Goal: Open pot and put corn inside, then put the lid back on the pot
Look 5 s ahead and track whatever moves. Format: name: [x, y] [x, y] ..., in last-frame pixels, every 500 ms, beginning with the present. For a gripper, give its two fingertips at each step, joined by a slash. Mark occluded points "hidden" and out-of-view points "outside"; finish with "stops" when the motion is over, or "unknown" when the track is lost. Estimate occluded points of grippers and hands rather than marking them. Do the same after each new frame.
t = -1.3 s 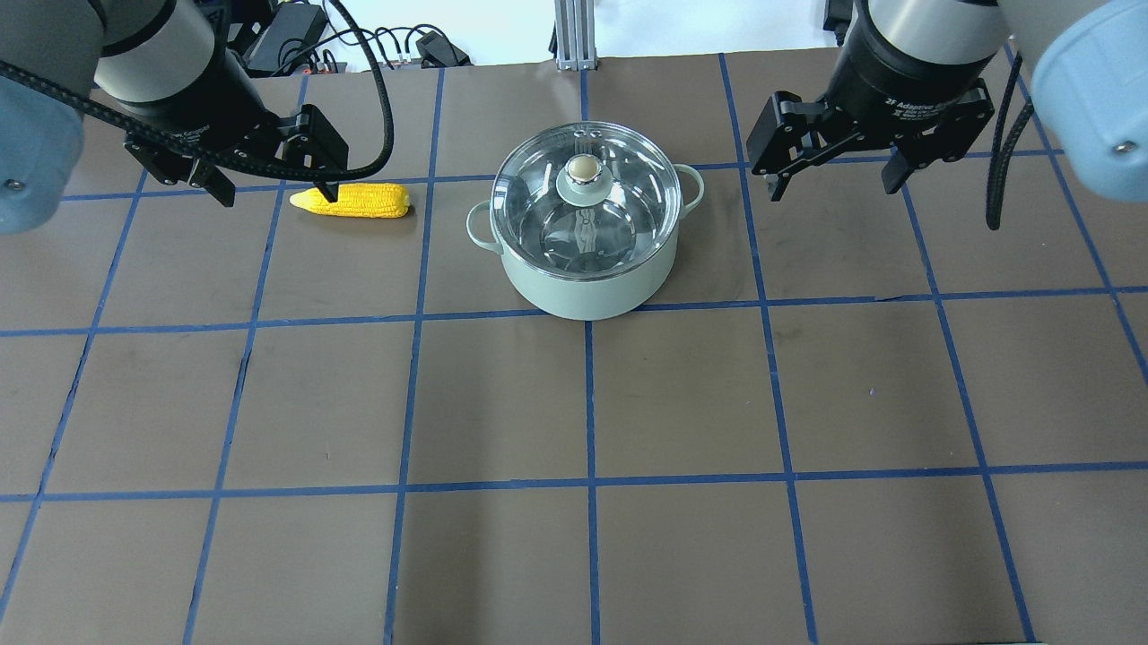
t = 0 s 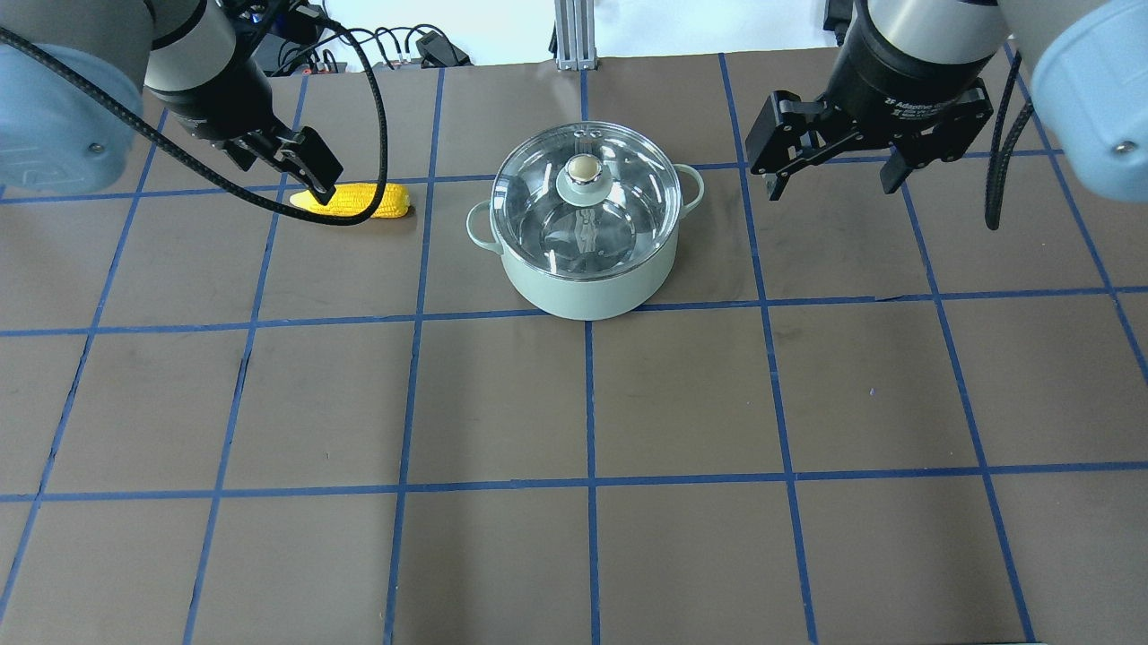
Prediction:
yellow corn cob: [353, 201] [353, 201] [353, 201] [353, 201] [353, 201] [353, 201] [353, 201] [353, 201] [351, 201] [326, 181] [302, 127]
glass pot lid with knob: [585, 199] [585, 199] [585, 199] [585, 199] [585, 199] [585, 199] [585, 199] [585, 199] [586, 200] [585, 192] [624, 175]
robot's left gripper: [254, 165]/[326, 196] [216, 140]/[262, 190] [258, 136]/[286, 190] [303, 150]/[319, 202] [332, 159]/[341, 211] [340, 157]/[347, 208] [345, 161]/[351, 212] [349, 171]/[355, 220] [348, 185]/[353, 222] [321, 177]/[324, 200] [279, 116]/[284, 141]
robot's right gripper: [781, 188]/[886, 182] [774, 188]/[879, 183] [773, 186]/[878, 181] [770, 167]/[873, 164] [711, 100]/[807, 106] [595, 136]/[671, 145] [573, 157]/[642, 166] [575, 161]/[636, 169] [580, 166]/[629, 172] [583, 162]/[620, 166] [593, 137]/[634, 140]

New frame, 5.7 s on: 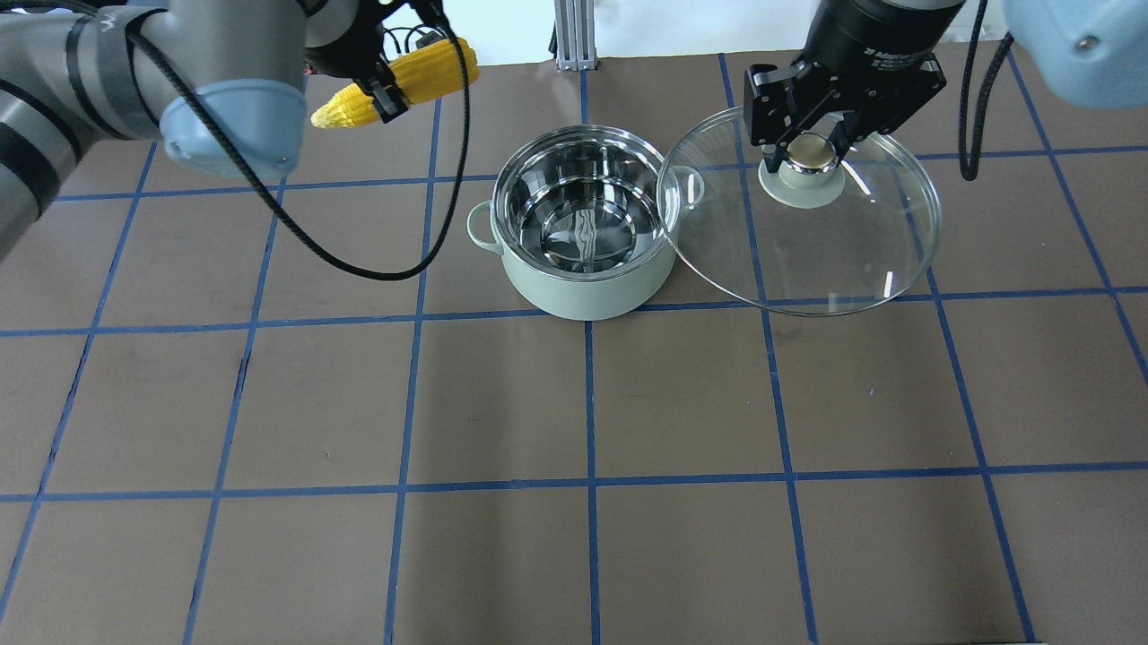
yellow corn cob: [398, 84] [511, 114] [557, 153] [581, 178] [586, 188] [580, 208] stops
glass pot lid with knob: [798, 210] [818, 229] [824, 229] [832, 228] [830, 228] [830, 228] [826, 221] [774, 197] [661, 172] [591, 177] [576, 186]
robot's left gripper: [385, 84]/[398, 106] [496, 118]/[514, 137] [549, 155]/[562, 175] [565, 176]/[575, 196] [572, 182]/[581, 201] [565, 156]/[596, 208] [544, 137]/[581, 196] [425, 110]/[475, 166] [313, 111]/[378, 152] [292, 136]/[370, 155] [283, 147]/[366, 156]
robot's right gripper: [773, 158]/[825, 155] [795, 182]/[848, 175] [798, 183]/[850, 175] [809, 182]/[862, 174] [808, 182]/[860, 174] [809, 182]/[861, 174] [806, 178]/[859, 170] [784, 154]/[835, 145] [645, 133]/[690, 129] [586, 144]/[625, 145] [569, 152]/[607, 153]

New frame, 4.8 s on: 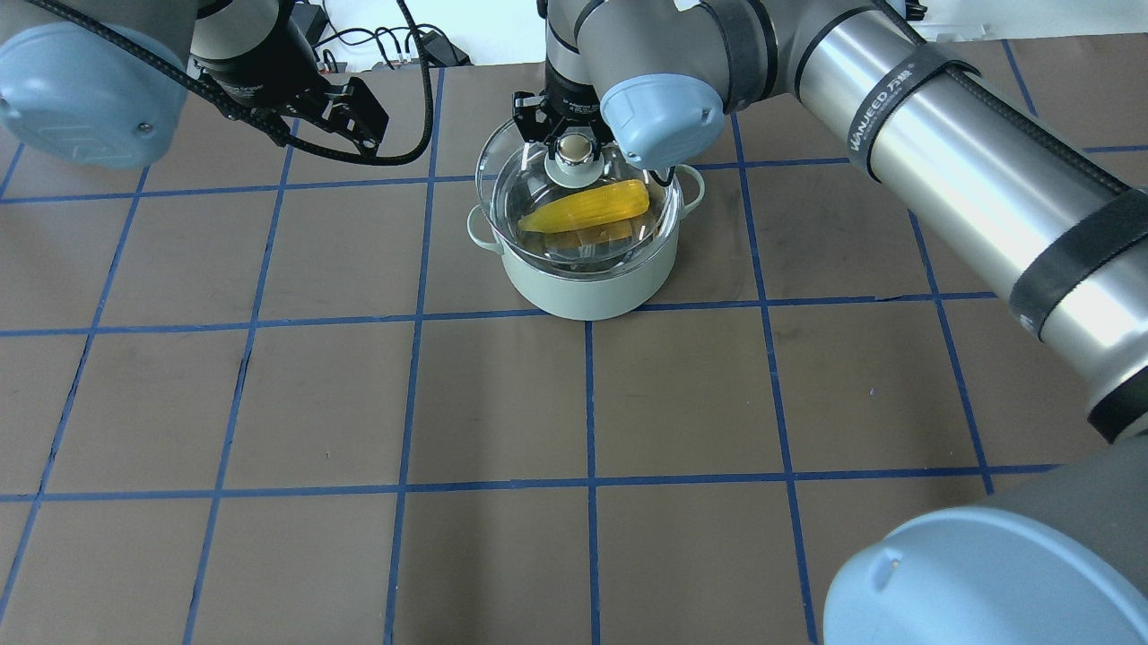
robot's left gripper: [290, 141]/[371, 154] [268, 151]/[355, 157] [260, 161]/[349, 164] [268, 170]/[355, 172] [269, 172]/[356, 173] [269, 172]/[356, 174] [270, 174]/[357, 176] stops
robot's right gripper: [571, 150]/[609, 150] [573, 156]/[610, 157] [580, 164]/[617, 164] [580, 167]/[617, 167] [581, 167]/[618, 167] [581, 168]/[618, 168] [581, 167]/[618, 167] [582, 169]/[618, 168] [582, 171]/[619, 170] [571, 168]/[638, 165] [621, 134]/[700, 132]

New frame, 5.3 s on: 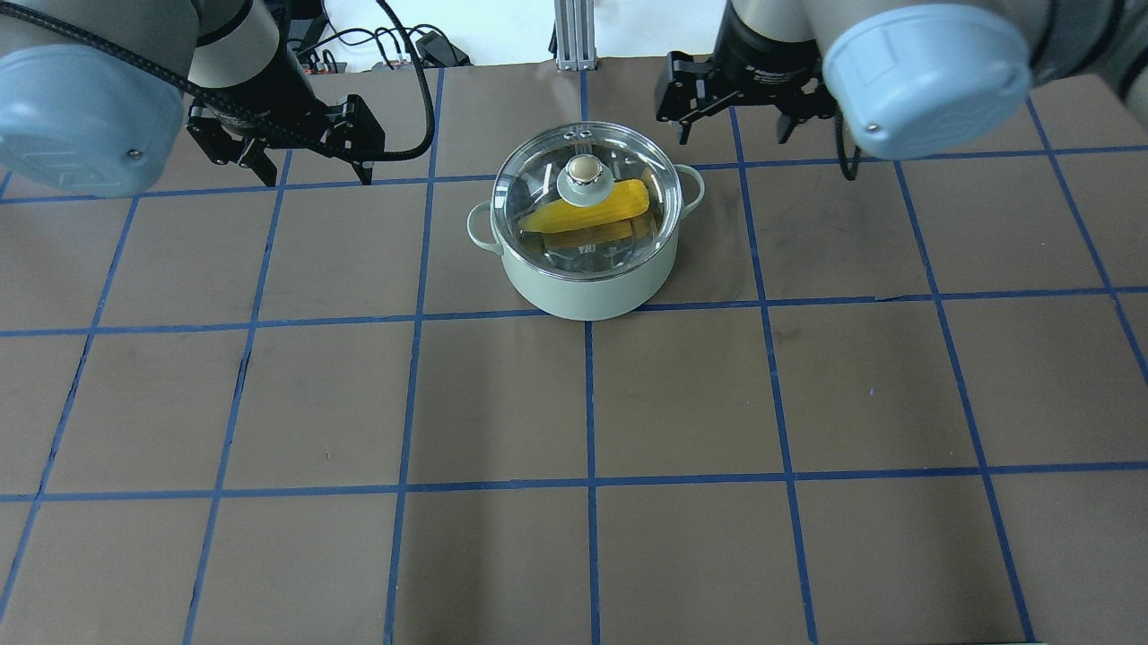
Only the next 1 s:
robot's right gripper: [693, 134]/[783, 133] [765, 163]/[868, 162] [765, 170]/[867, 169]

